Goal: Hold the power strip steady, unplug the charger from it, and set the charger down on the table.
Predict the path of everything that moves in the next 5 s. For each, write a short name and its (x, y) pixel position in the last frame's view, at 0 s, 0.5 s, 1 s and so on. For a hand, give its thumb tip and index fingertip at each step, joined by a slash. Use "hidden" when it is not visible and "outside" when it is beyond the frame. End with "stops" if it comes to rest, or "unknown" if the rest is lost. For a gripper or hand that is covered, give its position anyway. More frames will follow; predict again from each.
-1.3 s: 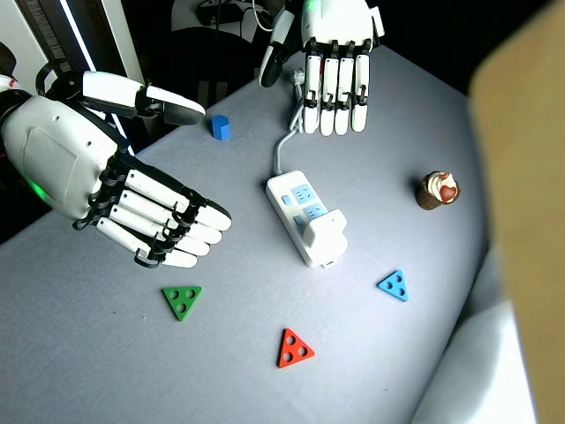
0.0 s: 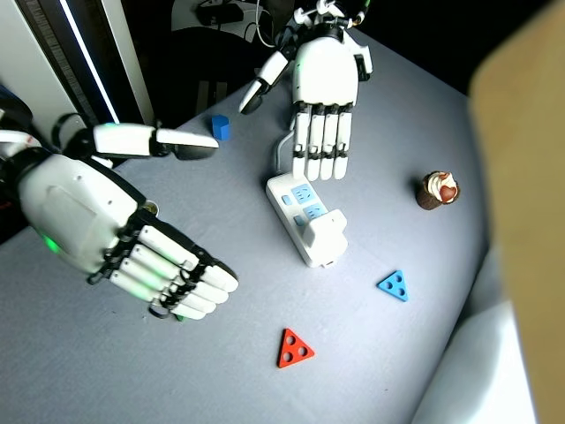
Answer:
white charger: (325, 232) (325, 232) (324, 235) (324, 236) (324, 237) (324, 237) (324, 236) (323, 236) (330, 225) (305, 224) (264, 229)
left hand: (216, 147)/(237, 283) (246, 189)/(281, 283) (259, 196)/(295, 280) (278, 199)/(319, 273) (296, 200)/(343, 265) (307, 205)/(355, 262) (314, 210)/(358, 251) (316, 217)/(346, 246) (322, 211)/(347, 236) (292, 211)/(320, 237) (247, 217)/(276, 242)
right hand: (243, 112)/(298, 178) (237, 133)/(289, 200) (235, 143)/(285, 208) (232, 149)/(282, 214) stops

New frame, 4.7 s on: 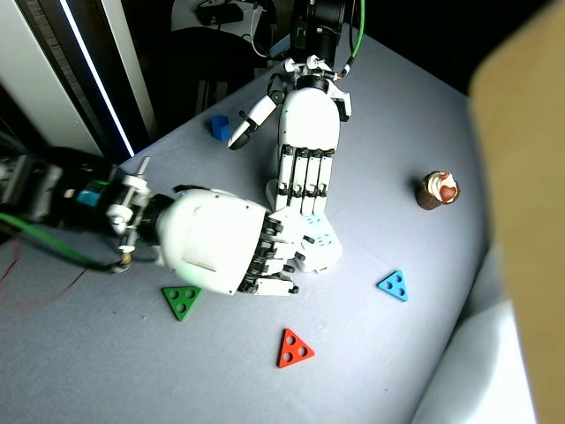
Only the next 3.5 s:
white charger: (286, 228) (249, 229) (230, 233) (239, 231) (247, 231) stops
left hand: (269, 216)/(298, 242) (233, 219)/(261, 242) (214, 223)/(242, 245) (212, 218)/(267, 243) (177, 147)/(262, 212) (176, 113)/(244, 206) (170, 91)/(228, 197) (166, 90)/(221, 194)
right hand: (231, 148)/(281, 212) (231, 148)/(281, 212) (230, 147)/(281, 211) (230, 147)/(281, 211) (230, 147)/(281, 211) (236, 137)/(291, 204) (240, 119)/(303, 189) (246, 100)/(318, 175)

